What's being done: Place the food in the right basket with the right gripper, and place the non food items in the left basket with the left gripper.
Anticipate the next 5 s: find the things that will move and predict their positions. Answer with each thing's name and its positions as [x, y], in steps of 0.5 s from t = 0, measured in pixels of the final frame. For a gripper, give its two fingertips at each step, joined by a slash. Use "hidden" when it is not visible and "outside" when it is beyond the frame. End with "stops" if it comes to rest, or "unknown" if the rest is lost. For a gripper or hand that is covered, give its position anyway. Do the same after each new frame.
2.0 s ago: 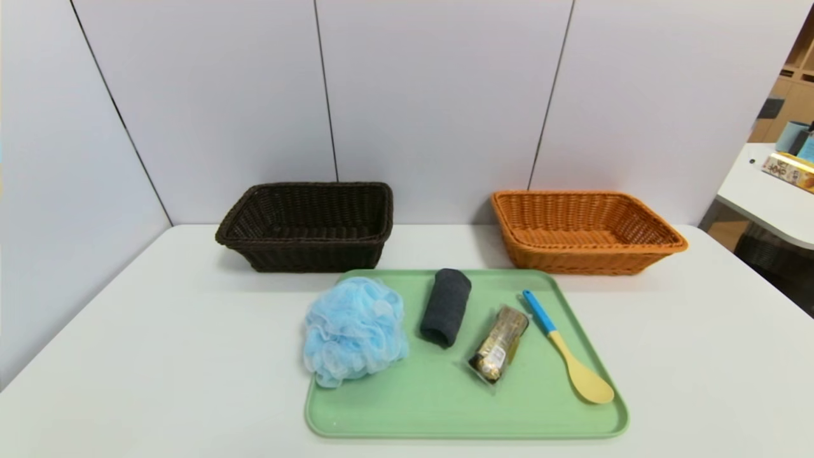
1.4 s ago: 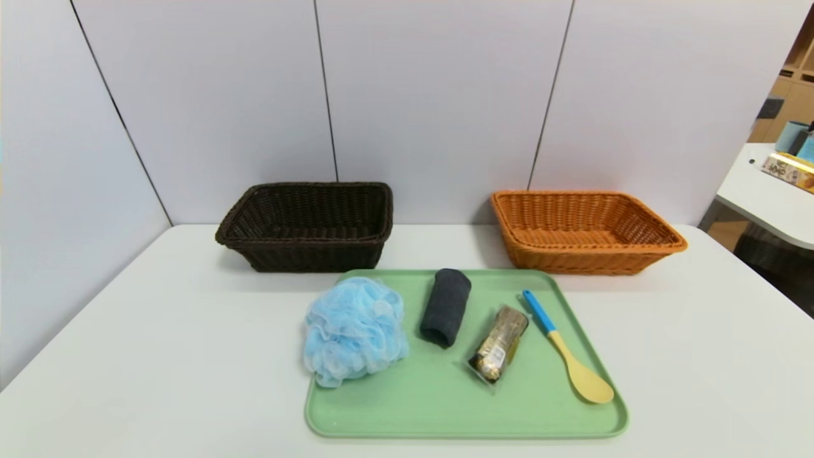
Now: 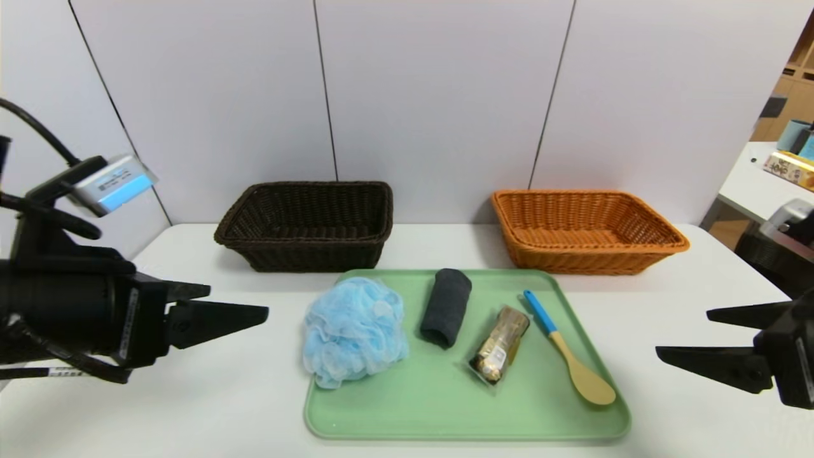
light blue bath pouf: [355, 332] [355, 332] [355, 332] [356, 333] [359, 334] [362, 333] [363, 328] [362, 319] [336, 243] [309, 172] [279, 182]
robot's left gripper: [213, 291]/[268, 309] [312, 277]/[374, 293] [319, 286]/[384, 296] [320, 299]/[385, 307] [332, 315]/[395, 321] [336, 321]/[396, 327] [353, 321]/[377, 324] [355, 301]/[367, 302] [348, 236]/[359, 237] [297, 152]/[305, 152] [263, 166]/[271, 166]
robot's right gripper: [659, 352]/[705, 316] [637, 346]/[683, 314] [637, 349]/[683, 318] [638, 352]/[684, 321] [637, 355]/[683, 323] [637, 358]/[683, 325] [638, 359]/[683, 326] [637, 362]/[682, 329] [627, 338]/[673, 306] [626, 344]/[671, 312] [625, 358]/[670, 326]

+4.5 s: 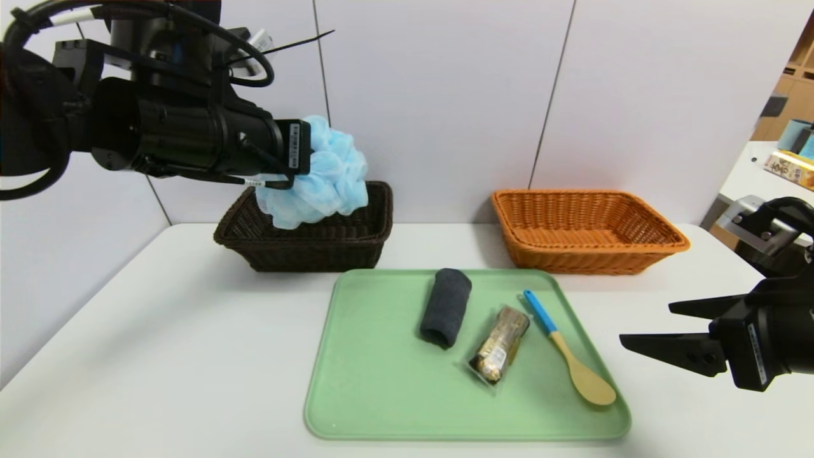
light blue bath pouf: [312, 172] [279, 181] [281, 199] [284, 214] [291, 218] [291, 218] hidden hidden [291, 218] hidden hidden
robot's left gripper: [300, 154]/[309, 154] [265, 165]/[272, 165] [259, 179]/[266, 179] [248, 175]/[282, 174] [236, 155]/[284, 152] [312, 151]/[371, 149] [415, 216]/[487, 232] [437, 254]/[506, 269] [430, 277]/[492, 295] [418, 282]/[479, 298] [412, 288]/[472, 305]
robot's right gripper: [626, 343]/[671, 311] [625, 356]/[670, 324] [626, 366]/[671, 334] [626, 365]/[672, 333] [628, 366]/[674, 334] [630, 363]/[677, 332] [633, 359]/[681, 330] [639, 364]/[687, 336] [642, 371]/[691, 342] stops

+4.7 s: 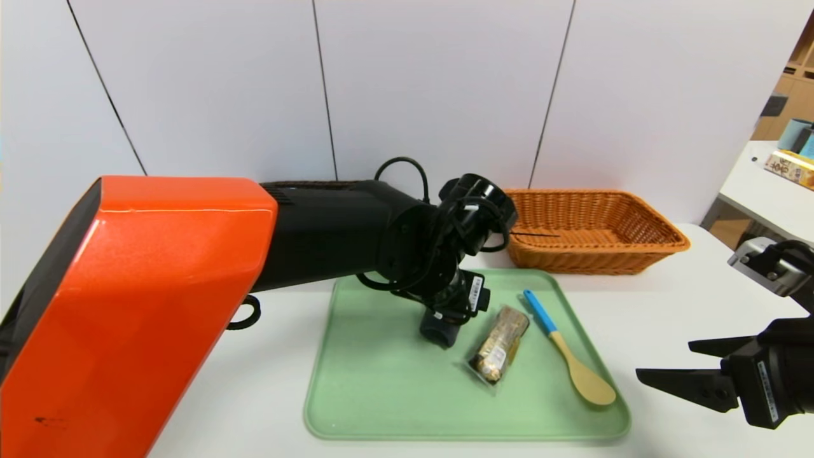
rolled dark gray towel: [445, 307] [445, 307] [445, 307] [445, 307] [445, 307] [445, 306] [442, 297] [417, 250] [381, 205] [363, 207] [347, 212]
robot's left gripper: [414, 284]/[475, 301] [413, 289]/[472, 306] [415, 294]/[474, 309] [418, 299]/[477, 313] [417, 301]/[475, 316] [418, 302]/[470, 316] [438, 301]/[446, 303] [430, 265]/[438, 267] [354, 193]/[362, 195] [333, 191]/[340, 192] [326, 204]/[354, 207]

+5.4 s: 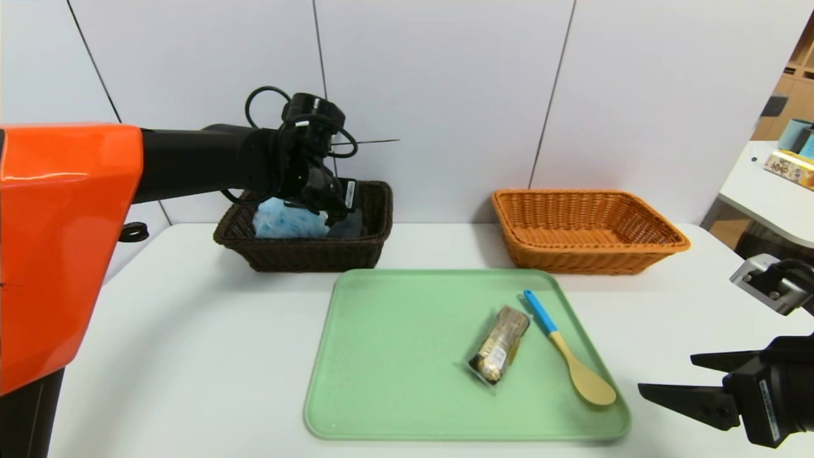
robot's left gripper: [317, 198]/[357, 202] [303, 183]/[358, 184] [299, 243]/[372, 251] [295, 264]/[374, 278] [296, 268]/[376, 284] [295, 270]/[374, 287] stops
robot's right gripper: [645, 391]/[694, 361] [642, 354]/[692, 330] [600, 322]/[648, 303] [532, 304]/[592, 295] [494, 314]/[566, 325] [483, 336]/[553, 348] [470, 338]/[537, 350] [468, 343]/[534, 354] stops

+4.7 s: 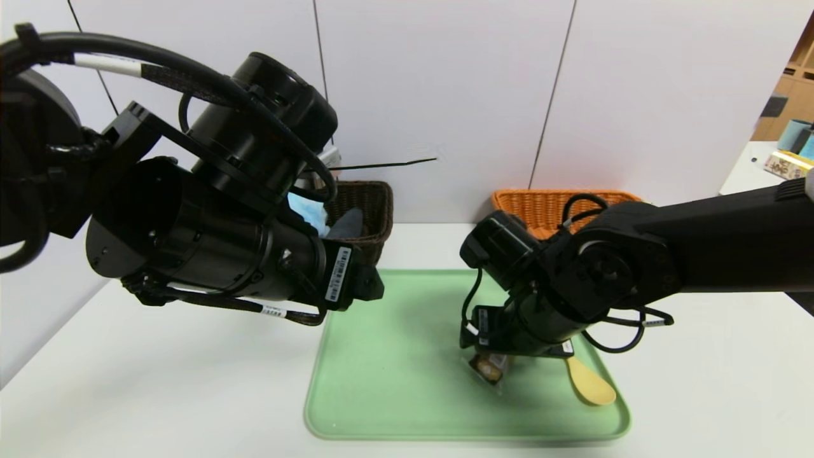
clear pack of gold chocolates: [499, 345] [499, 345] [503, 346] [509, 339] [527, 295] [574, 219] [609, 170] [620, 171] [616, 187] [613, 202] [608, 218]
robot's right gripper: [468, 346]/[535, 349] [468, 348]/[534, 350] [485, 348]/[521, 349] [500, 345]/[506, 345] [513, 285]/[519, 286] [563, 198]/[569, 200] [608, 175]/[614, 175] [627, 172]/[632, 168] [639, 195]/[640, 190] [634, 206]/[634, 201] [621, 218]/[622, 204]

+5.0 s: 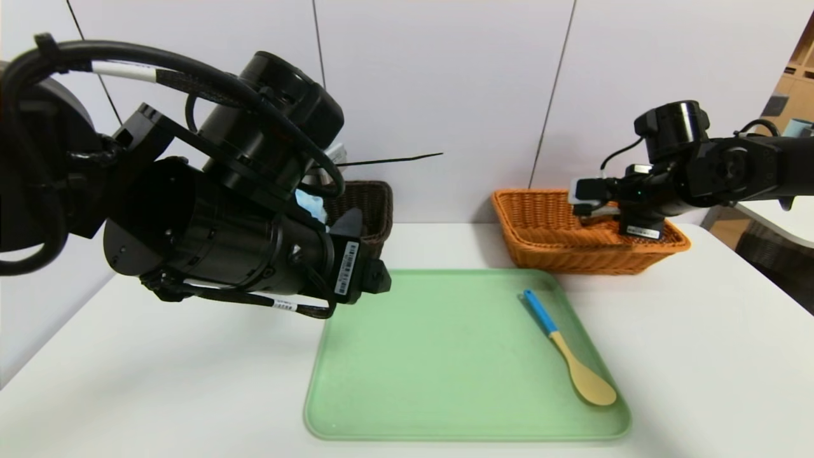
clear pack of gold chocolates: [608, 218] [599, 234] [599, 234] [599, 234] [599, 234] [599, 234] hidden hidden [599, 234] stops
robot's left gripper: [309, 267]/[386, 281] [309, 266]/[386, 280] [302, 260]/[381, 273] [301, 256]/[380, 269] [341, 248]/[421, 260] [420, 276]/[507, 288] [477, 298]/[563, 311] [489, 317]/[567, 327] [489, 323]/[562, 331] [500, 317]/[574, 328] [519, 311]/[592, 328]
robot's right gripper: [621, 218]/[622, 204] [621, 221]/[626, 183] [622, 196]/[645, 148] [633, 186]/[683, 144] [651, 190]/[727, 176] [682, 222]/[770, 219] [707, 238]/[803, 241] [703, 247]/[798, 251] [703, 250]/[797, 254] [700, 259]/[794, 264] [704, 267]/[800, 272]

